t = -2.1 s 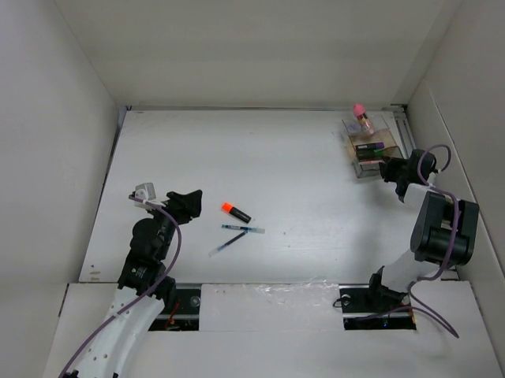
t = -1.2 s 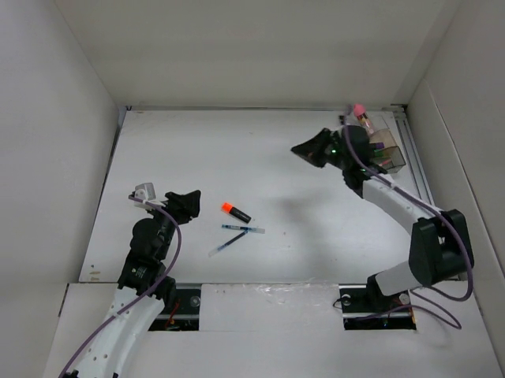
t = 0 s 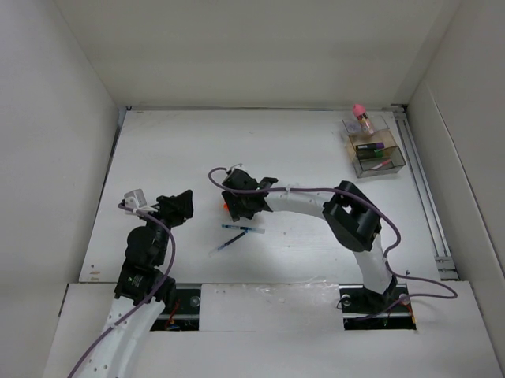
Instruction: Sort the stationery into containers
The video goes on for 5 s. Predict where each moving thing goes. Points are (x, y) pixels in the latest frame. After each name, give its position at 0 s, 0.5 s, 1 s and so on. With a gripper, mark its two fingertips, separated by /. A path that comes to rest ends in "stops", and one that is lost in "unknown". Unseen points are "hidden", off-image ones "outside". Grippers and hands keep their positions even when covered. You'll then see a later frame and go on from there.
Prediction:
orange-capped black highlighter: (236, 213) (289, 174) (348, 130) (369, 139) (367, 144) stops
robot's left gripper: (173, 195)/(189, 190) (173, 196)/(189, 190) (182, 197)/(198, 192) (183, 196)/(199, 192) (183, 196)/(199, 191) (183, 196)/(199, 191) (183, 196)/(199, 191) (183, 194)/(199, 189) (178, 194)/(194, 189) (169, 197)/(186, 190) (168, 198)/(185, 190)
robot's right gripper: (236, 216)/(253, 208) (246, 203)/(252, 201) (333, 123)/(337, 127) (367, 138)/(367, 144) (365, 139)/(364, 144) (371, 128)/(365, 150) (353, 102)/(355, 122) (273, 133)/(289, 139) (234, 201)/(240, 199) (230, 224)/(245, 217) (237, 225)/(242, 223)

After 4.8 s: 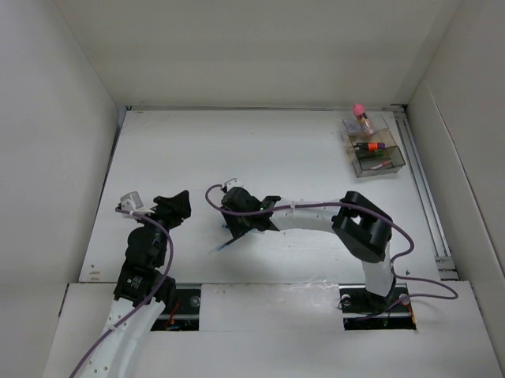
blue pen with clear cap: (243, 228) hidden (293, 181) (363, 157) (380, 154) (375, 160) (379, 164) stops
robot's left gripper: (168, 198)/(185, 190) (168, 198)/(185, 190) (176, 198)/(193, 191) (182, 196)/(199, 191) (182, 195)/(199, 190) (183, 195)/(200, 189) (183, 195)/(200, 189) (175, 195)/(192, 189) (165, 197)/(182, 190) stops
robot's right gripper: (232, 229)/(243, 223) (248, 217)/(248, 217) (299, 157)/(299, 157) (395, 144)/(395, 144) (389, 153)/(389, 153) (388, 155)/(388, 160) (381, 136)/(382, 143) (265, 173)/(267, 174) (232, 239)/(253, 228) (226, 246)/(247, 232) (223, 242)/(243, 227)

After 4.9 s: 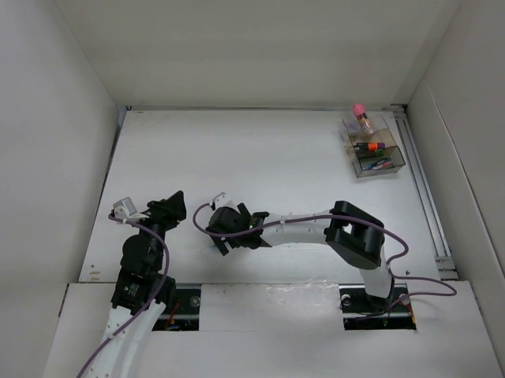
dark blue pen with clear cap: (224, 246) hidden (230, 229) (271, 175) (358, 164) (377, 166) (377, 166) (378, 166) hidden (378, 166) (378, 166)
robot's left gripper: (163, 199)/(179, 191) (163, 199)/(179, 191) (163, 199)/(180, 191) (172, 195)/(189, 189) (198, 197)/(217, 195) (199, 195)/(218, 194) (199, 195)/(218, 193) (199, 195)/(218, 193) (196, 193)/(220, 192) (195, 192)/(218, 192) (190, 196)/(213, 191)
robot's right gripper: (224, 243)/(244, 228) (221, 243)/(237, 230) (234, 239)/(234, 239) (256, 205)/(256, 205) (370, 157)/(370, 157) (379, 163)/(379, 163) (377, 163)/(377, 163) (378, 152)/(375, 167) (364, 130)/(365, 148) (280, 181)/(292, 186) (259, 216)/(274, 216)

